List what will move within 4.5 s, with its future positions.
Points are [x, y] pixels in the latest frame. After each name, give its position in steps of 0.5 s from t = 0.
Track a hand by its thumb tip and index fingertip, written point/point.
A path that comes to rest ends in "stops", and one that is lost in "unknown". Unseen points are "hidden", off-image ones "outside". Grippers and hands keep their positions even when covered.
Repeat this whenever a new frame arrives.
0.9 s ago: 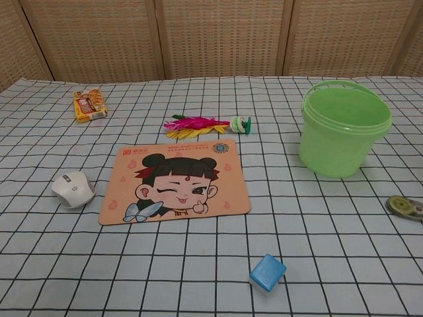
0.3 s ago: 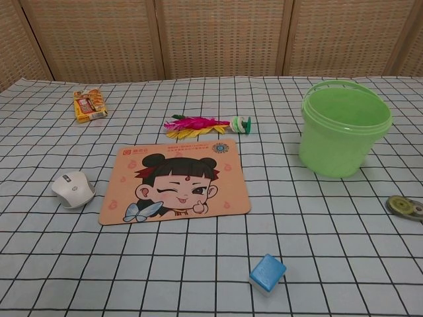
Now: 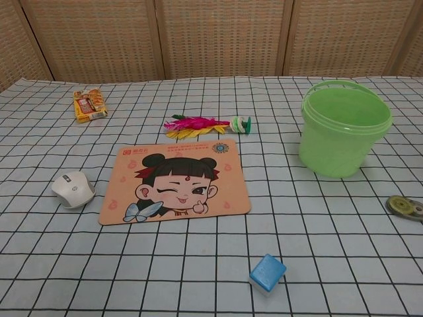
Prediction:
white computer mouse: [73, 190] [73, 190] [73, 190] [74, 188] [78, 179] [101, 163] [140, 155] [167, 159] [171, 171] [172, 170]
five-fingered robot hand: outside [0, 170]/[37, 128] [47, 197]/[94, 155] [53, 200]/[97, 163] [69, 193]/[100, 165] [94, 178]/[123, 157] [128, 168]/[161, 153] [154, 171]/[188, 160] [157, 182]/[191, 173] [157, 180]/[190, 174]

